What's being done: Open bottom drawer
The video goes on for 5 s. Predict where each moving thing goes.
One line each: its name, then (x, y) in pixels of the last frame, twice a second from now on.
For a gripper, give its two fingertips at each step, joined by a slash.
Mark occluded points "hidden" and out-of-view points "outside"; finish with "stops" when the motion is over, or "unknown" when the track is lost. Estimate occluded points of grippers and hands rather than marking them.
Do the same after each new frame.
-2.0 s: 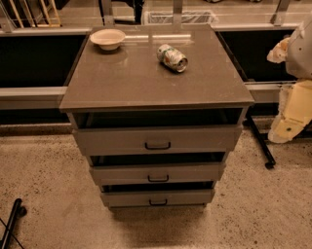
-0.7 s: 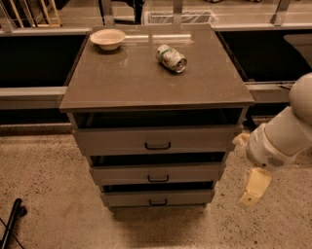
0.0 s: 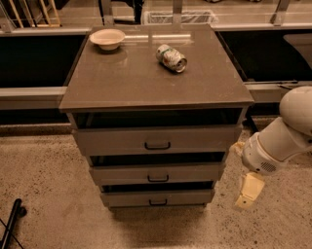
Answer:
robot gripper with yellow fingers: (231, 148)/(236, 206) (223, 161)/(223, 215) (222, 168)/(219, 219) (222, 172)/(217, 222) (214, 179)/(210, 228) (214, 180)/(208, 224) (214, 180)/(211, 224) (200, 193)/(208, 236) (193, 198)/(205, 240) (190, 191)/(199, 231) (199, 182)/(197, 219)

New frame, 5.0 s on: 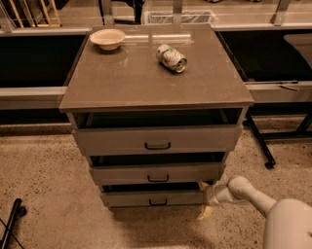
grey drawer with black handle: (157, 196) (157, 196) (157, 196) (157, 196) (157, 199) (158, 202) (158, 206) (158, 208) stops
robot gripper with yellow fingers: (199, 182)/(197, 219) (197, 183)/(196, 219) (195, 183)/(196, 219) (193, 187)/(196, 215) (194, 192)/(197, 215) (194, 200)/(198, 221) (193, 210)/(197, 229) (191, 200)/(200, 238) (190, 199)/(201, 243) (190, 205)/(199, 243) (192, 215)/(195, 238)

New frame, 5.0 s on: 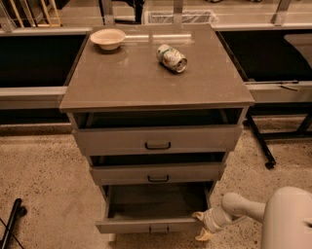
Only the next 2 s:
grey drawer with black handle: (158, 209) (158, 215) stops
robot gripper with yellow fingers: (192, 215)/(195, 238) (195, 227)/(197, 239) (195, 226)/(200, 242) (195, 218)/(203, 245) (195, 210)/(207, 247)

